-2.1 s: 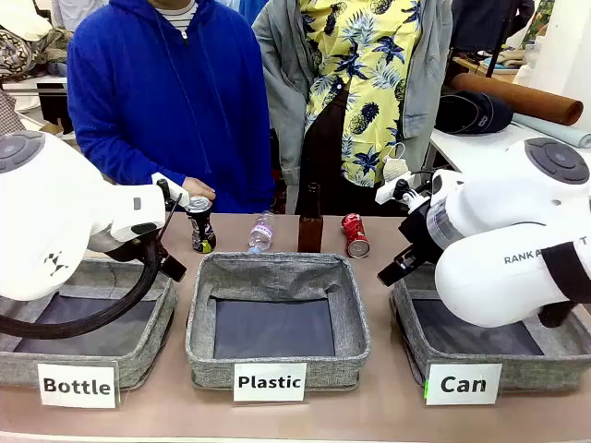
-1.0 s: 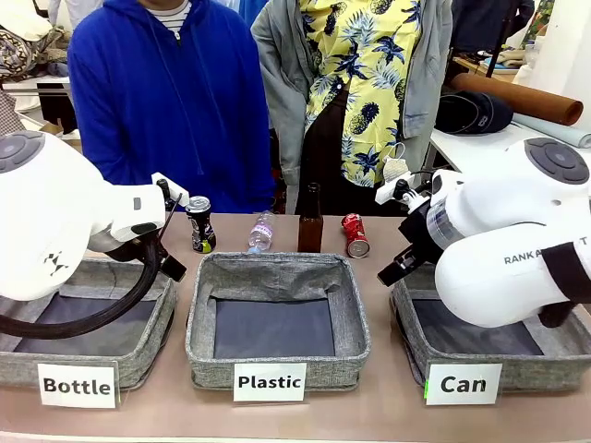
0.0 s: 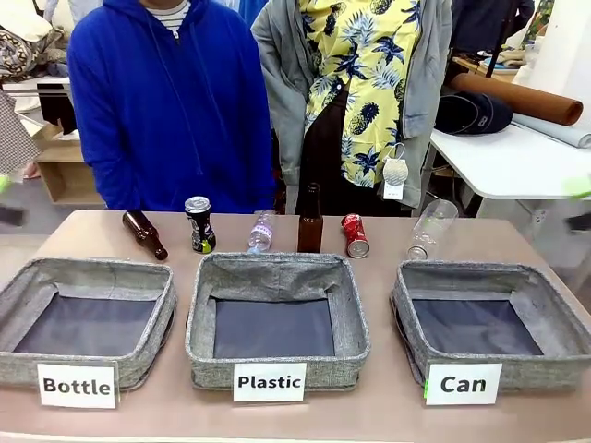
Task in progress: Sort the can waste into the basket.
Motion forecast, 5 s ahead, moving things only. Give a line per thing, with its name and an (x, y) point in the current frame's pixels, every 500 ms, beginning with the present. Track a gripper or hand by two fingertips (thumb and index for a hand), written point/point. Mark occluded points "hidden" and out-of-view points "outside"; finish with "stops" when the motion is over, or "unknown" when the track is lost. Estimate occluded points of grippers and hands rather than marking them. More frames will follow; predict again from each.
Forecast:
small plastic bottle with pink label: (261, 234) (261, 234) (263, 234) (247, 204) (243, 264) (239, 320) (237, 330) stops
hand on the left: outside outside outside outside outside outside outside outside outside (143, 221)/(120, 235) (156, 229)/(135, 243)
hand on the right: outside (242, 209)/(260, 210) (251, 231)/(271, 232) (237, 194)/(261, 206) (230, 235)/(261, 237) (228, 238)/(255, 231) (246, 199)/(253, 199) (259, 215)/(265, 218) outside outside outside
robot's left gripper: outside/(18, 221) outside/(0, 245) outside (6, 204)/(12, 248) (132, 197)/(123, 216) (91, 184)/(92, 201) (81, 198)/(80, 208) (143, 213)/(136, 202) (149, 218)/(142, 205) (151, 212)/(152, 193) outside
robot's right gripper: (572, 229)/(573, 190) outside outside stops

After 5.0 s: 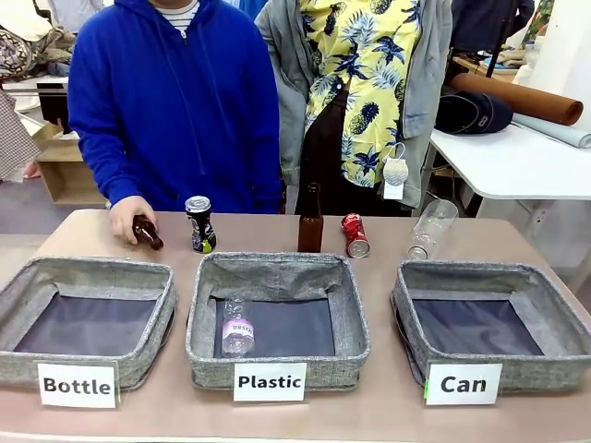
brown glass bottle: (144, 230) (109, 217) (100, 293) (114, 324) (109, 323) (106, 324) (105, 324) (104, 324) (103, 324) (102, 324) (97, 325)
large clear plastic bottle: (432, 230) (432, 230) (432, 230) (432, 230) (432, 230) (432, 230) (432, 230) (432, 230) (430, 229) (429, 229) (360, 197)
hand on the left: (156, 229)/(135, 243) (133, 215)/(105, 236) (124, 279)/(79, 298) (139, 255)/(111, 272) (157, 194)/(152, 201) outside outside outside outside outside outside
hand on the right: outside outside outside (258, 214)/(265, 218) outside outside (263, 214)/(272, 218) (297, 218)/(312, 220) (353, 224)/(379, 223) (409, 231)/(446, 226) (349, 197)/(374, 201)
robot's left gripper: outside outside outside outside outside (110, 187)/(86, 167) (175, 210)/(162, 187) (163, 222)/(156, 200) (174, 226)/(169, 206) (191, 235)/(188, 216) (209, 234)/(207, 217)

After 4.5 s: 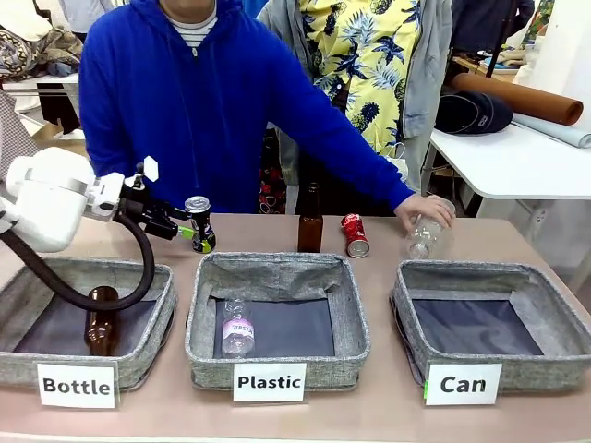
brown glass bottle: (102, 324) (97, 325) (93, 326) (88, 327) (83, 328) stops
black Pepsi can: (200, 224) (200, 223) (199, 221) (170, 215) (57, 197) hidden (1, 195) (26, 199) (138, 210) (292, 235) (427, 266)
large clear plastic bottle: (429, 229) (360, 197) (290, 166) (241, 136) (277, 139) (300, 251) (303, 320) stops
hand on the left: outside outside outside (236, 131)/(242, 137) (264, 134)/(287, 134) (295, 222)/(295, 242) (299, 245)/(284, 270) (252, 193)/(252, 204) (209, 188)/(211, 195) outside outside
hand on the right: (409, 231)/(446, 226) (349, 197)/(374, 201) (288, 163)/(302, 177) (240, 137)/(244, 157) outside outside (257, 209)/(265, 213) outside (293, 190)/(310, 191) outside outside
robot's left gripper: (191, 235)/(188, 216) (209, 234)/(207, 217) (214, 227)/(214, 216) (196, 217)/(198, 210) (42, 189)/(48, 180) outside outside outside/(4, 166) (120, 241)/(146, 221) (384, 220)/(395, 196) (510, 303)/(519, 281)

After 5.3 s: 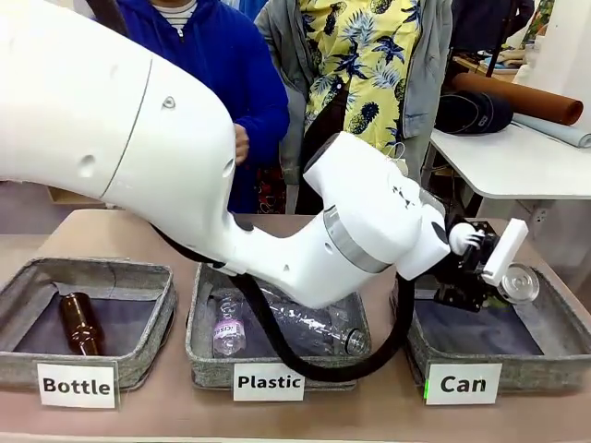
black Pepsi can: (508, 285) (517, 272) (461, 319) stops
brown glass bottle: hidden hidden (95, 187) (29, 279) (23, 309) (27, 316) stops
hand on the left: (240, 132)/(247, 141) outside (103, 186)/(105, 202) (53, 283)/(20, 295) (19, 297)/(1, 303) (89, 234)/(87, 242) (165, 202)/(165, 214) outside outside outside outside
hand on the right: outside outside (239, 193)/(249, 197) outside outside outside outside (261, 216)/(269, 219) stops
robot's left gripper: (499, 301)/(508, 281) (497, 293)/(520, 244) (494, 288)/(517, 239) (394, 275)/(411, 233) (330, 232)/(350, 189) (302, 245)/(324, 204) (177, 230)/(213, 198) (30, 190)/(52, 192) outside/(11, 201) (3, 186)/(19, 199) (3, 188)/(18, 200)
robot's right gripper: outside outside outside outside outside outside outside (543, 239)/(571, 169) (524, 242)/(547, 174) (526, 242)/(551, 173) (509, 251)/(515, 190)

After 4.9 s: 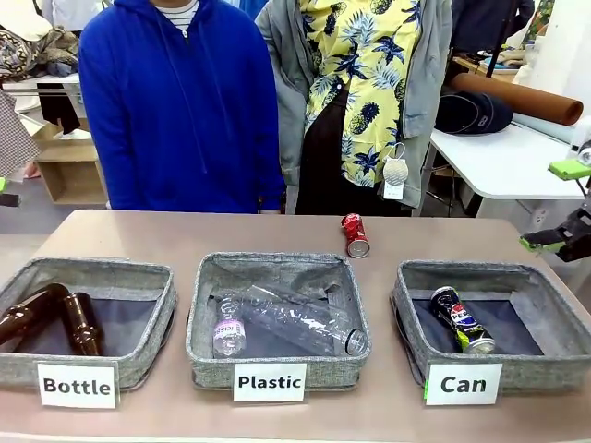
crushed red can: (356, 235) (356, 235) (356, 235) (356, 235) (356, 235) (356, 235) (354, 235) (354, 235) (379, 225) (442, 218) (513, 264)
robot's right gripper: (523, 245)/(544, 178) (402, 240)/(364, 216) (421, 235)/(379, 228) (403, 227)/(365, 222) (381, 229)/(347, 225) (367, 233)/(335, 230) (365, 240)/(344, 238) (357, 246)/(348, 245) (366, 234)/(357, 234) (466, 238)/(458, 240) (516, 275)/(521, 281)

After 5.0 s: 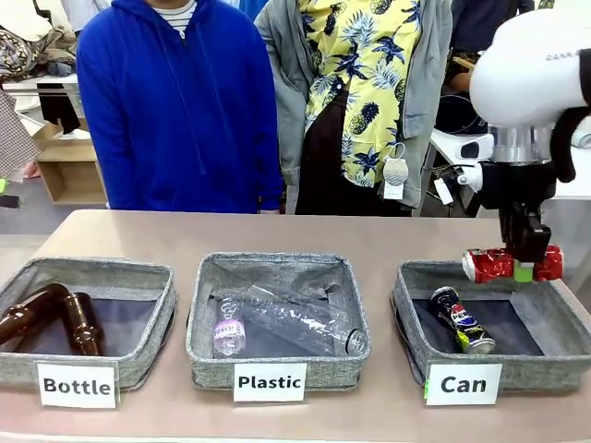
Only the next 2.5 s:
crushed red can: (513, 264) (509, 287) (521, 329) (523, 336) stops
robot's right gripper: (516, 275)/(521, 281) (499, 263)/(524, 286) (495, 267)/(518, 288) (458, 253)/(473, 244) (458, 223)/(474, 182) (481, 220)/(494, 176)

